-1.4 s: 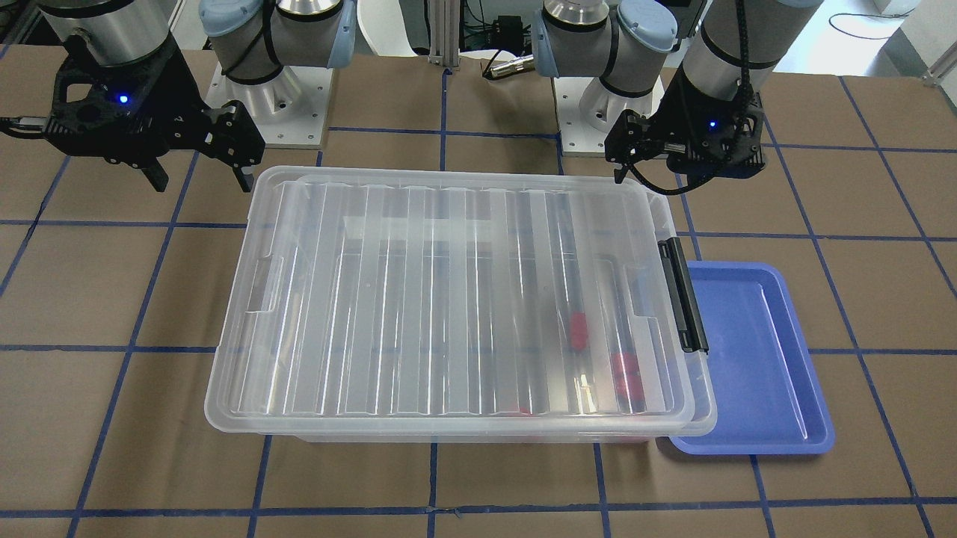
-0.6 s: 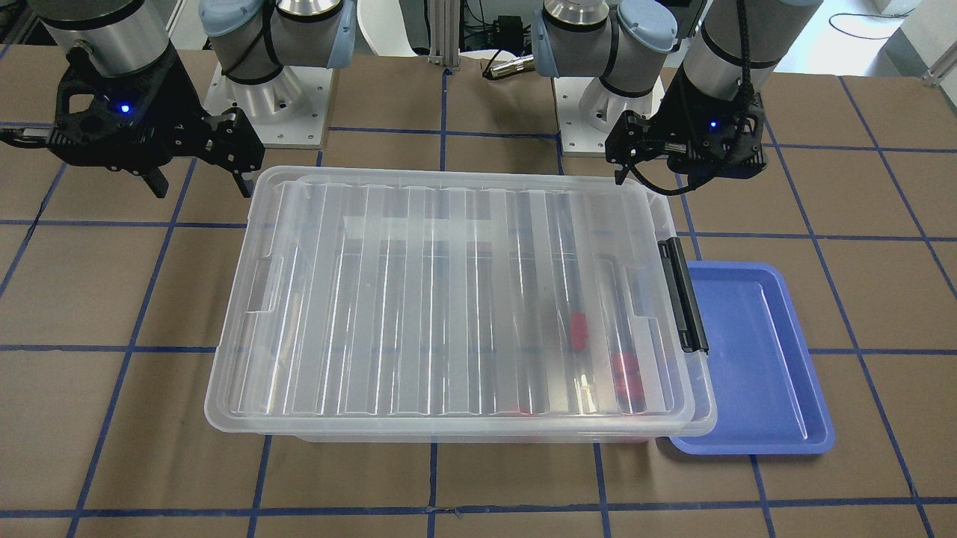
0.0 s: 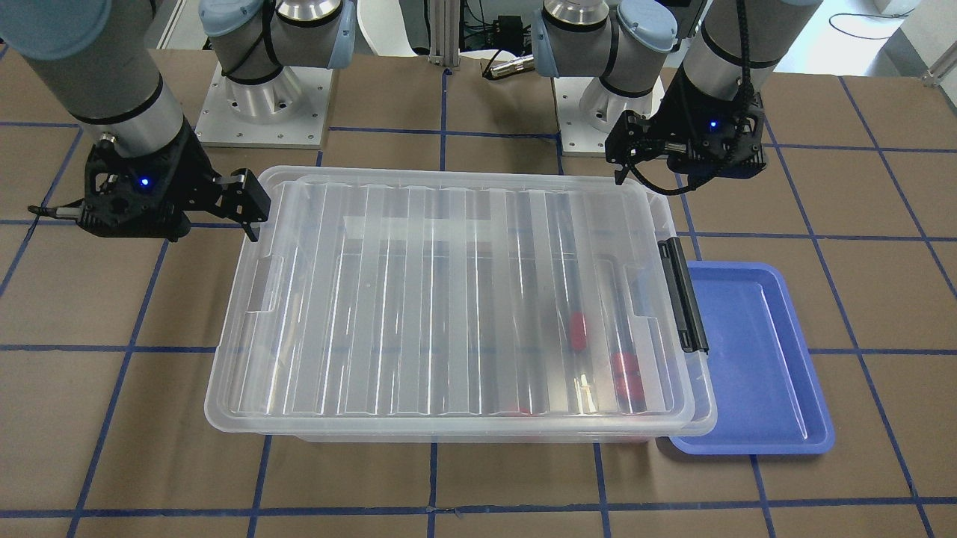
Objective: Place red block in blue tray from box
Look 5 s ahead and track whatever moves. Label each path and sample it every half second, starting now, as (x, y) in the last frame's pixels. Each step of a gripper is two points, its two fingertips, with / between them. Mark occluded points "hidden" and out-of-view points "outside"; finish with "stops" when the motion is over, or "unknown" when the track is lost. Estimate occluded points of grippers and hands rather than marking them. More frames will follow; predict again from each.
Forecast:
clear plastic box lid: (452, 297) (452, 297) (452, 297) (441, 297) (419, 297) (397, 297) (369, 295) (341, 293) (312, 292) (301, 291) (290, 291)
robot's left gripper: (689, 185)/(623, 180) (690, 185)/(623, 179) (689, 186)/(622, 181) (689, 187)/(622, 182) (689, 188)/(622, 182) (690, 188)/(623, 182) (690, 189)/(623, 184) (689, 191)/(622, 186) (690, 196)/(623, 191) (691, 198)/(624, 193) (687, 210)/(621, 205)
robot's right gripper: (253, 233)/(180, 233) (259, 276)/(190, 276) (261, 285)/(192, 287) (256, 290)/(188, 293) (225, 297)/(156, 300) (188, 297)/(118, 301) (162, 294)/(90, 298) (139, 291)/(66, 296) (111, 282)/(35, 289) (82, 272)/(5, 279) (74, 263)/outside

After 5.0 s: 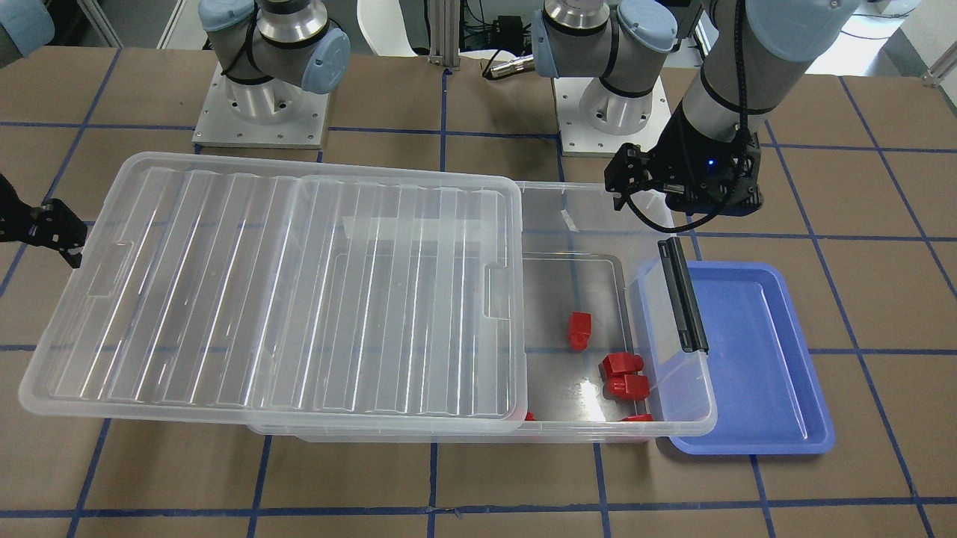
red block: (579, 330) (579, 330) (579, 330) (579, 330) (579, 330) (579, 330) (579, 330) (580, 330) (596, 322) (612, 315) (630, 308)
robot's left gripper: (687, 209)/(621, 204) (669, 252)/(617, 248) (649, 287)/(601, 284) (631, 301)/(586, 297) (621, 313)/(579, 309) (609, 322)/(568, 317) (604, 328)/(564, 323) (601, 330)/(564, 326) (594, 333)/(575, 331) (608, 328)/(587, 326) (654, 294)/(629, 293)
robot's right gripper: (75, 263)/outside (38, 194)/outside (89, 186)/(3, 182) (159, 208)/(77, 199) (164, 217)/(84, 208) (205, 211)/(126, 201) (226, 210)/(149, 200) (228, 210)/(151, 200) (226, 209)/(150, 198) (228, 210)/(151, 199) (238, 230)/(165, 220)

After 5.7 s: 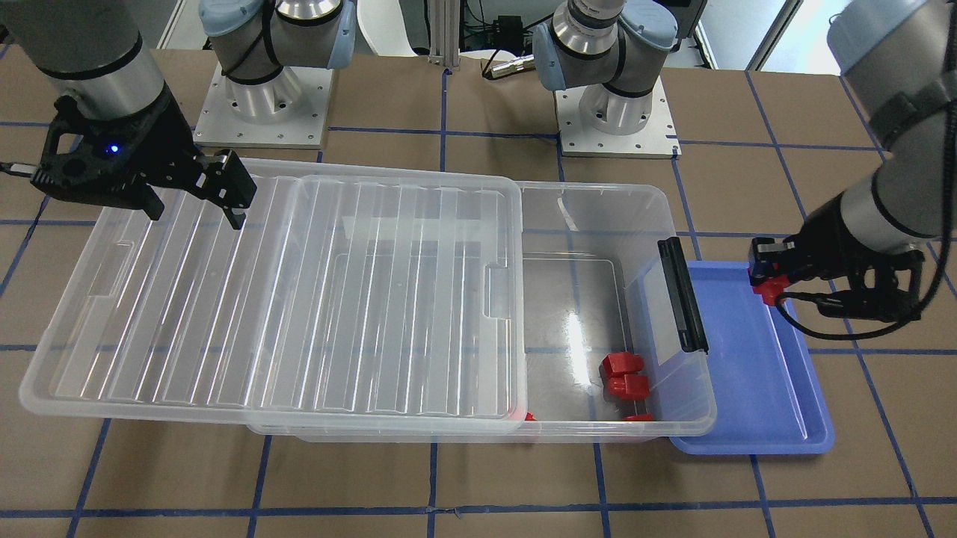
clear plastic box lid: (290, 291) (290, 291) (290, 291) (290, 291) (290, 291) (290, 291) (307, 292) (344, 295) (381, 297) (409, 298) (433, 298)
red block: (769, 285) (781, 326) (769, 341) (754, 354) (749, 354) (736, 353) stops
robot's left gripper: (810, 289)/(786, 287) (795, 323)/(774, 321) (774, 338)/(754, 335) (762, 349)/(743, 347) (757, 352)/(738, 350) (757, 352)/(732, 349) (790, 350)/(737, 344) (797, 327)/(736, 323) (750, 269)/(682, 269) (706, 225)/(638, 224) (701, 220)/(633, 219)
robot's right gripper: (238, 207)/(162, 199) (240, 202)/(162, 196) (227, 214)/(148, 210) (117, 231)/(37, 230) (41, 244)/outside (73, 252)/(6, 251) (96, 257)/(31, 255) (137, 267)/(74, 263) (180, 271)/(117, 265) (226, 277)/(165, 268) (244, 279)/(183, 271)

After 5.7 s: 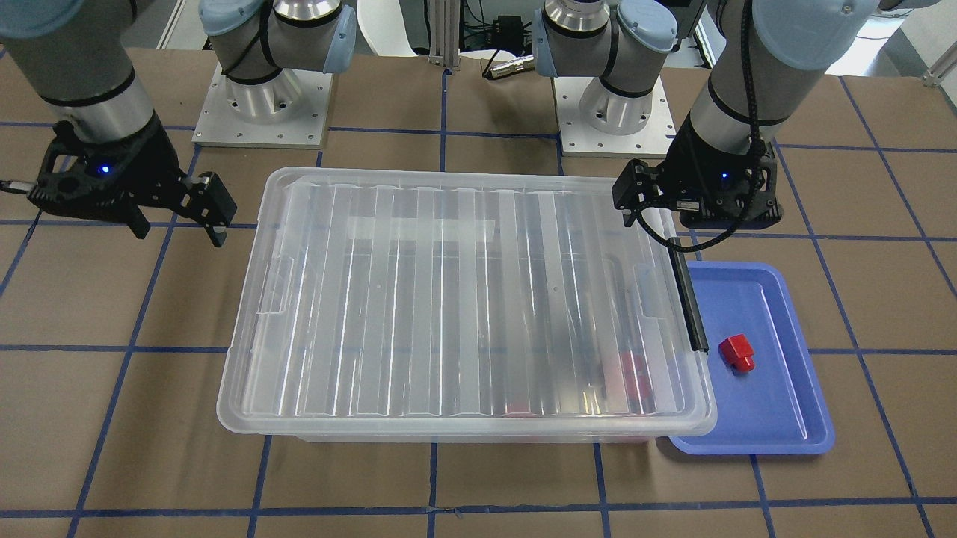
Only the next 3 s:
robot's right gripper: (218, 224)/(146, 216) (252, 170)/(177, 161) stops

